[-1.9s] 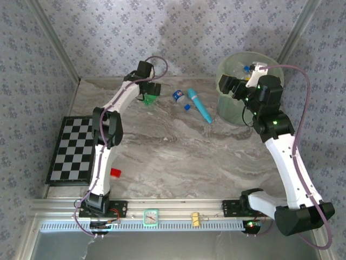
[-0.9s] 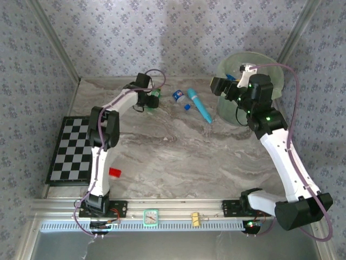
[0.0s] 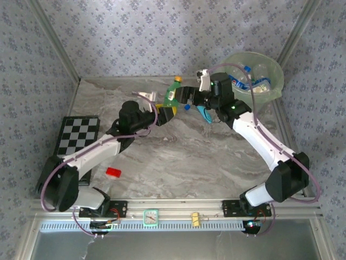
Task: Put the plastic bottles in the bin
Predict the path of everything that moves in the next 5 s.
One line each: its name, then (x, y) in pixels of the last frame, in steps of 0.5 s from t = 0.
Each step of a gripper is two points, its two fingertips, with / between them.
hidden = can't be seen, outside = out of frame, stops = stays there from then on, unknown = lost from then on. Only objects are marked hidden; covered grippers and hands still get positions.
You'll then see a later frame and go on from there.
green plastic bottle: (172, 96) (174, 99) (197, 86) (221, 72) (245, 59) (240, 62) (239, 63) (236, 66) stops
robot's left gripper: (168, 106)/(174, 108) (170, 109)/(177, 111) (162, 109)/(176, 112) (137, 114)/(153, 110) (137, 121)/(152, 115) (137, 122)/(152, 116) (131, 122)/(147, 115) (127, 121)/(143, 115) (122, 120)/(137, 113) (104, 121)/(119, 111) (96, 130)/(110, 118)
robot's right gripper: (175, 92)/(189, 93) (170, 92)/(179, 93) (175, 91)/(183, 91) (225, 61)/(235, 63) (247, 47)/(256, 52) (243, 50)/(253, 60) (254, 46)/(265, 56) (230, 46)/(239, 52) (231, 51)/(241, 57) (203, 60)/(215, 62) (177, 87)/(189, 86)

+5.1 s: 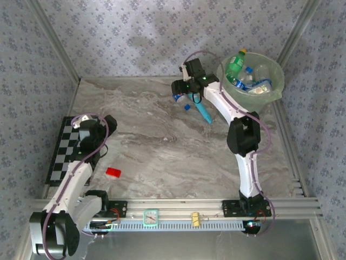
clear Pepsi bottle with blue cap: (180, 99) (180, 99) (180, 99) (181, 98) (179, 99) (178, 99) (174, 91) (181, 65) (228, 56) (259, 64) (252, 76)
robot's left gripper: (96, 131)/(110, 119) (100, 131)/(113, 119) (103, 130)/(116, 119) (103, 130)/(116, 118) (103, 130)/(116, 119) (103, 130)/(116, 118) (103, 130)/(116, 118) (105, 128)/(117, 117) (121, 123)/(135, 115) (132, 119)/(147, 113) (130, 120)/(145, 114)
robot's right gripper: (176, 88)/(188, 87) (178, 91)/(195, 86) (179, 95)/(195, 91) (172, 99)/(186, 95) (172, 101)/(185, 97) (175, 103)/(183, 101) (171, 95)/(178, 93) (175, 69)/(183, 67) (218, 57)/(228, 57) (252, 65)/(262, 68) (247, 68)/(265, 74)

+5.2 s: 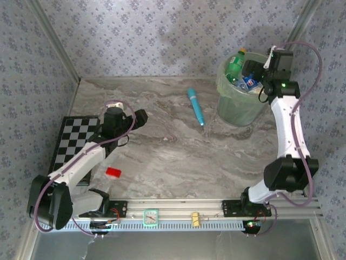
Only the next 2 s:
robot's left gripper: (128, 119)/(143, 113) (112, 117)/(128, 109) (97, 124)/(116, 117) (93, 124)/(112, 120) (94, 128)/(113, 125)
robot's right gripper: (249, 66)/(270, 73) (210, 95)/(231, 92) (213, 127)/(232, 122) (227, 126)/(246, 125) (233, 124)/(252, 126)

